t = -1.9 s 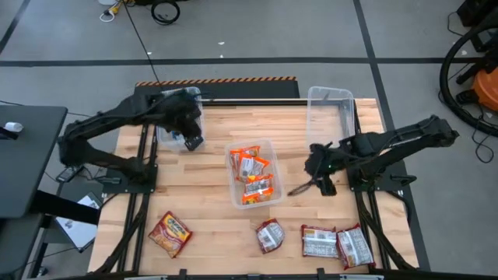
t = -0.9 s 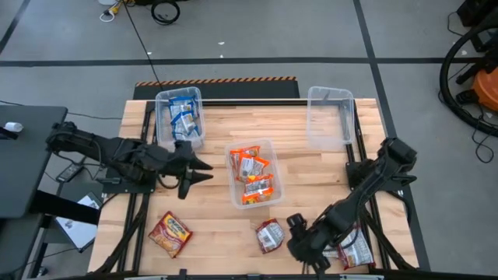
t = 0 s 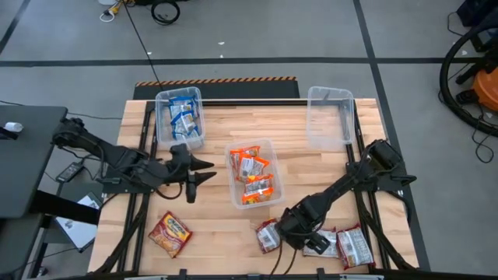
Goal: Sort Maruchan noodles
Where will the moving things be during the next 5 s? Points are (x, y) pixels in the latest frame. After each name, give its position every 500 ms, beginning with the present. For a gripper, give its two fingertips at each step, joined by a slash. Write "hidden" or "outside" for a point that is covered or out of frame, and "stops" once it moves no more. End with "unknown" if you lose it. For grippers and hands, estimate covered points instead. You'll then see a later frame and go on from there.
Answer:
red noodle packet with white label: (320, 242) (321, 242) (321, 241) (323, 239) (328, 235) (328, 228) (324, 217) (313, 138) (327, 102) (327, 105) (326, 106)
robot's left gripper: (214, 165)/(216, 173) (224, 173)/(227, 180) (226, 169)/(229, 176) (225, 168)/(228, 175) (224, 172)/(227, 179) (223, 172)/(227, 179) (219, 165)/(222, 173) (218, 150)/(221, 158) (217, 129)/(221, 136) (205, 116)/(210, 122) (204, 117)/(209, 124)
robot's right gripper: (310, 249)/(300, 239) (314, 247)/(305, 239) (314, 246)/(304, 237) (310, 244)/(301, 234) (323, 238)/(314, 229) (325, 231)/(321, 227) (321, 221)/(321, 220) (317, 136)/(318, 136) (331, 100)/(331, 99) (323, 103)/(323, 103) (324, 102)/(327, 101)

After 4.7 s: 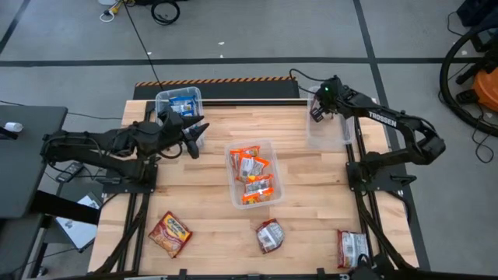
red noodle packet with white label: (353, 250) (353, 250) (353, 250) (353, 250) (353, 250) (353, 250) (353, 250) (349, 221) (341, 172) (333, 122) (328, 107)
robot's left gripper: (204, 116)/(209, 123) (204, 117)/(209, 124) (206, 119)/(211, 125) (213, 134)/(216, 142) (212, 185)/(212, 193) (198, 211)/(197, 219) (196, 213)/(196, 221) (201, 205)/(201, 213) (211, 187)/(212, 195) (220, 161)/(223, 168) (223, 154)/(225, 161)
robot's right gripper: (323, 103)/(324, 103) (323, 103)/(328, 100) (322, 97)/(329, 93) (296, 163)/(298, 157) (333, 240)/(332, 232) (353, 239)/(352, 231) (352, 241)/(351, 234) (342, 239)/(342, 238) (327, 202)/(327, 202) (334, 115)/(334, 115) (335, 108)/(335, 108)

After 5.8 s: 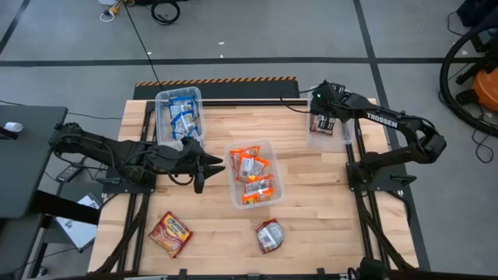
red noodle packet with white label: (270, 236) (270, 236) (270, 236) (270, 236) (270, 236) (270, 236) (265, 236) (264, 233) (263, 229) stops
robot's left gripper: (223, 161)/(225, 168) (222, 160)/(224, 167) (219, 159)/(220, 166) (219, 172)/(217, 180) (205, 208)/(204, 215) (208, 220)/(208, 228) (235, 218)/(234, 227) (244, 220)/(243, 228) (247, 219)/(246, 227) (250, 226)/(249, 234) (251, 228)/(250, 236)
robot's right gripper: (326, 107)/(327, 104) (316, 96)/(320, 91) (291, 172)/(291, 167) (294, 258)/(292, 252) (286, 251)/(283, 244) (287, 242)/(280, 235) (281, 241)/(274, 235) (272, 251)/(265, 244) (265, 245)/(259, 239) (266, 238)/(261, 232) (272, 244)/(268, 236)

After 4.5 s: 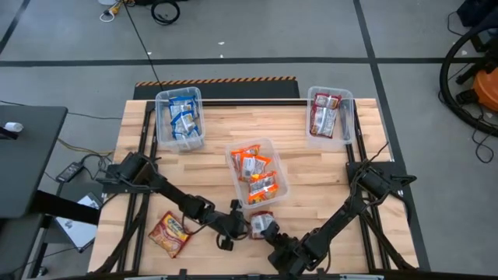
red noodle packet with white label: (262, 226) (264, 227) (265, 227) (262, 229) (258, 232) (253, 235) (263, 217) (281, 185) (300, 153) (320, 124) (323, 114)
robot's left gripper: (250, 226)/(249, 234) (251, 228)/(250, 236) (251, 226)/(249, 234) (248, 239)/(245, 247) (238, 209)/(237, 217) (242, 220)/(241, 227) (240, 223)/(239, 231) (226, 213)/(224, 221) (200, 212)/(201, 220) (181, 231)/(182, 238) (173, 222)/(176, 228)
robot's right gripper: (266, 238)/(261, 232) (272, 244)/(268, 236) (288, 225)/(283, 218) (266, 220)/(261, 214) (270, 241)/(265, 235) (262, 245)/(256, 238) (256, 237)/(252, 232) (265, 238)/(263, 234) (303, 176)/(304, 170) (334, 123)/(336, 118) (325, 133)/(327, 129)

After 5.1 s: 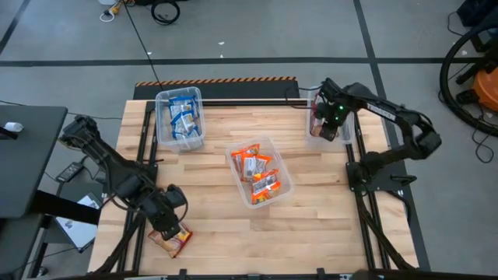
red and yellow noodle packet: (170, 234) (170, 234) (170, 234) (170, 234) (170, 234) (170, 234) (170, 233) (170, 233) (178, 220) (209, 185) (226, 172)
robot's left gripper: (175, 220)/(178, 226) (179, 215)/(182, 221) (183, 209)/(186, 215) (181, 206)/(184, 213) (180, 204)/(183, 211) (177, 223)/(177, 236) (180, 235)/(176, 247) (179, 244)/(179, 245) (186, 233)/(186, 233) (214, 183)/(214, 183) (233, 169)/(233, 169)
robot's right gripper: (324, 133)/(326, 130) (321, 125)/(323, 122) (319, 126)/(321, 122) (319, 121)/(321, 115) (321, 110)/(324, 104) (307, 115)/(310, 107) (308, 119)/(310, 111) (304, 117)/(307, 109) (294, 118)/(295, 109) (265, 147)/(265, 137) (262, 174)/(259, 162)

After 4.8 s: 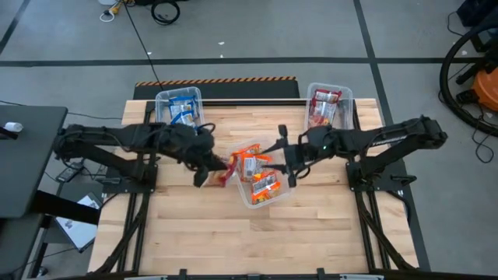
red and yellow noodle packet: (219, 172) (239, 173) (247, 176) (252, 173) (258, 167) (290, 136) (320, 113) (325, 113) stops
robot's left gripper: (225, 168)/(225, 168) (248, 171)/(248, 171) (254, 173)/(254, 173) (256, 172)/(256, 173) (248, 157)/(247, 166) (214, 127)/(211, 138) (218, 134)/(214, 146) (219, 139)/(216, 151) (219, 139)/(218, 150) (218, 136)/(217, 146) (204, 149)/(204, 149)
robot's right gripper: (260, 166)/(258, 154) (262, 182)/(257, 168) (260, 179)/(256, 166) (257, 178)/(255, 171) (259, 168)/(259, 168) (313, 113)/(313, 112) (327, 120)/(327, 120) (321, 126)/(322, 126) (318, 120)/(322, 117) (316, 117)/(318, 115) (330, 128)/(329, 127)

